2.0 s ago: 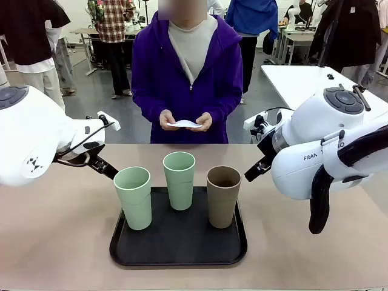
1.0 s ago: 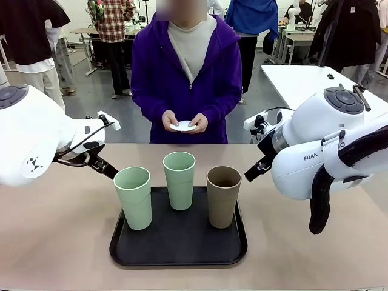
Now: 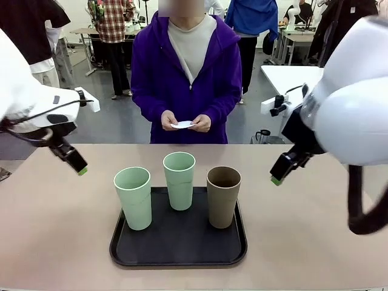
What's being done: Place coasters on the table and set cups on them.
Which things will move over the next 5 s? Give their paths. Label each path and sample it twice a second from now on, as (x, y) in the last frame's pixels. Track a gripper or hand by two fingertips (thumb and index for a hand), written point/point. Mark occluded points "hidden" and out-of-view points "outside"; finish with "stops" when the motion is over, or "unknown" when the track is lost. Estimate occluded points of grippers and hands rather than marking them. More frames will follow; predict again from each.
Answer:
white paper coaster: (184, 124) (183, 125) (183, 126) (183, 126) (184, 126) (185, 121) (187, 113) (193, 158) (189, 164) (190, 164) (192, 164)
white paper coaster: (183, 125) (182, 126) (182, 126) (182, 126) (182, 126) (180, 124) (176, 121) (173, 119) (175, 119) (173, 120) (172, 121)
white paper coaster: (183, 125) (182, 126) (182, 126) (182, 126) (182, 126) (180, 124) (176, 121) (173, 119) (175, 119) (173, 121) (172, 122)
hand on the left: (176, 124)/(178, 128) (176, 124)/(178, 128) (176, 124)/(178, 129) (176, 123)/(178, 129) (175, 123)/(178, 128) (172, 122)/(177, 127) (172, 121)/(176, 126) (167, 120)/(173, 124) (168, 121)/(173, 125) (167, 121)/(172, 126) (167, 122)/(171, 127)
hand on the right: (191, 123)/(189, 128) (191, 124)/(190, 129) (191, 124)/(191, 129) (190, 124)/(192, 128) (190, 122)/(191, 127) (193, 116)/(191, 122) (194, 109)/(191, 112) (198, 158)/(201, 162) (196, 161)/(196, 167) (190, 148)/(189, 153) (183, 136)/(182, 140)
robot's left gripper: (86, 169)/(65, 151) (77, 176)/(56, 157) (77, 145)/(63, 143) (22, 128)/(28, 150) (7, 143)/(9, 168) (10, 139)/(10, 165) stops
robot's right gripper: (296, 167)/(275, 184) (310, 169)/(288, 188) (315, 154)/(300, 148) (347, 164)/(351, 136) (359, 185)/(364, 159) (364, 187)/(368, 161) stops

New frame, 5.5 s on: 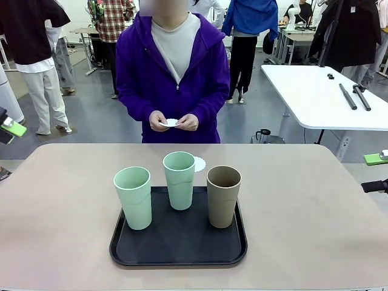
white paper coaster: (170, 122) (173, 122) (180, 121) (183, 121) stops
white paper coaster: (170, 123) (173, 122) (180, 122) (183, 122) stops
hand on the left: (166, 123)/(169, 127) (168, 122)/(172, 126) (174, 121)/(177, 126) (178, 121)/(180, 126) stops
hand on the right: (177, 123)/(176, 127) (179, 121)/(178, 126) (185, 120)/(185, 125) (188, 119)/(188, 124) (188, 120)/(189, 125) (187, 121)/(189, 125) (189, 121)/(190, 126) (190, 121)/(191, 125) stops
robot's left gripper: (23, 134)/(12, 142) (25, 166)/(22, 152) (47, 176)/(48, 156) (45, 172)/(47, 153) (66, 154)/(76, 136) (69, 166)/(85, 146) (84, 191)/(97, 170) (81, 189)/(94, 169) (90, 185)/(102, 165) (98, 200)/(110, 179) (106, 204)/(119, 183)

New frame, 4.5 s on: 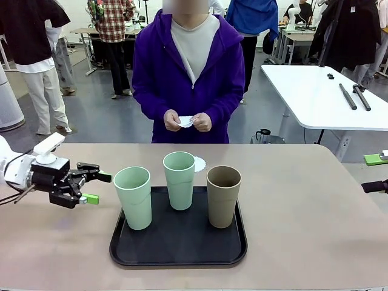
mint green cup: (135, 198) (135, 198) (135, 198) (135, 198) (135, 198) (135, 196) (133, 180) (129, 136) (129, 123) (135, 93) (147, 84)
robot's left gripper: (98, 200)/(110, 179) (106, 204)/(119, 183) (118, 204)/(131, 184) (122, 209)/(136, 188) (128, 216)/(143, 195) (142, 207)/(143, 205) (132, 204)/(145, 185) (129, 150)/(143, 131) (130, 140)/(143, 122) (135, 116)/(147, 99) (144, 95)/(151, 84)

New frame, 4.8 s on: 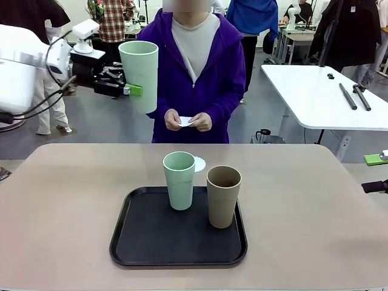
mint green cup: (141, 75) (158, 98) (178, 119) (186, 125) (192, 131) (192, 135) (192, 139) (192, 143) stops
robot's left gripper: (142, 92)/(149, 79) (155, 109)/(161, 99) (177, 131)/(183, 122) (186, 137)/(192, 128) (191, 142)/(198, 133) (190, 150)/(198, 140) (190, 150)/(198, 140) (190, 156)/(197, 145) stops

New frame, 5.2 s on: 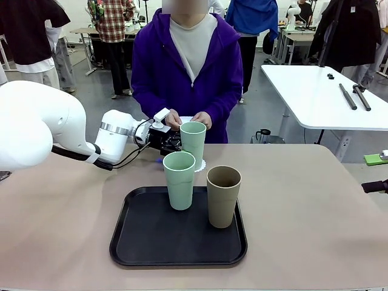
robot's left gripper: (191, 156)/(198, 146) (190, 157)/(197, 146) (189, 159)/(196, 148) (187, 161)/(194, 150) (178, 160)/(185, 149) (161, 157)/(166, 147) (137, 153)/(134, 142) (141, 137)/(131, 126) (141, 137)/(131, 126) (137, 139)/(126, 128) (71, 161)/(53, 154)

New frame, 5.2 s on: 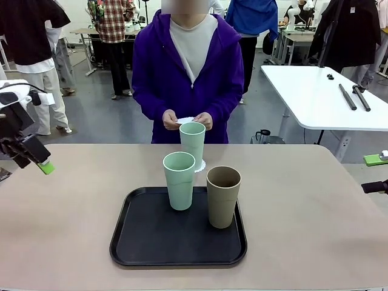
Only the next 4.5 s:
white paper coaster: (186, 121) (185, 122) (185, 123) (184, 123) (184, 124) (189, 123) (212, 118) (293, 160) (292, 166) (289, 169)
hand on the right: (193, 119)/(195, 124) (193, 119)/(194, 124) (193, 120)/(193, 124) (193, 121)/(193, 125) (193, 121)/(193, 126) (199, 120)/(199, 124) (222, 117)/(215, 122) (293, 156)/(297, 154) (280, 150)/(286, 146) (236, 130)/(241, 132)
robot's left gripper: (51, 171)/(30, 165) (56, 160)/(41, 159) (2, 139)/(14, 151) outside outside stops

